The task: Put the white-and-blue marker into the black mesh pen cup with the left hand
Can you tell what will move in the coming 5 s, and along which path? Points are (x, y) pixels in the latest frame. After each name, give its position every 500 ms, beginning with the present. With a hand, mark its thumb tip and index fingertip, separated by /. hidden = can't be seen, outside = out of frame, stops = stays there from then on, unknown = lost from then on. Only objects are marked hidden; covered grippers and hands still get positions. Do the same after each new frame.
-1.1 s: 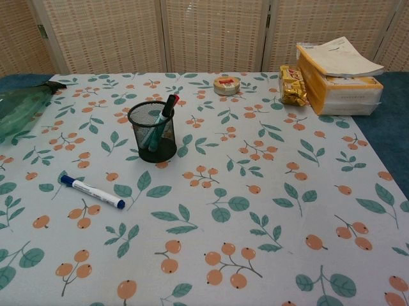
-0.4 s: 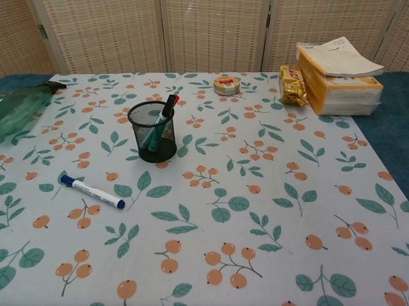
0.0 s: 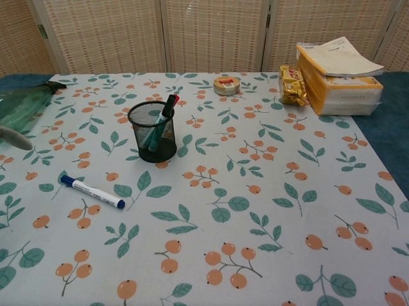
white-and-blue marker: (93, 192) (93, 192) (93, 192) (93, 192) (92, 192) (89, 190) (82, 161) (91, 44) (127, 57) (169, 80) (146, 119)
left robot hand: (0, 193)/(31, 147) (58, 201)/(93, 168) (86, 182)/(99, 172) (87, 189)/(100, 179) (89, 195)/(100, 186) (89, 197)/(99, 187) (86, 170)/(91, 159) (94, 50)/(92, 39) (129, 60)/(127, 50) (173, 83)/(170, 74) (173, 100)/(166, 59)

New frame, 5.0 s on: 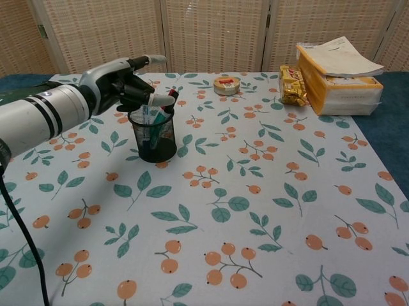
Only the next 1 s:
left robot hand: (173, 100)/(166, 59) (52, 122)/(76, 50) outside

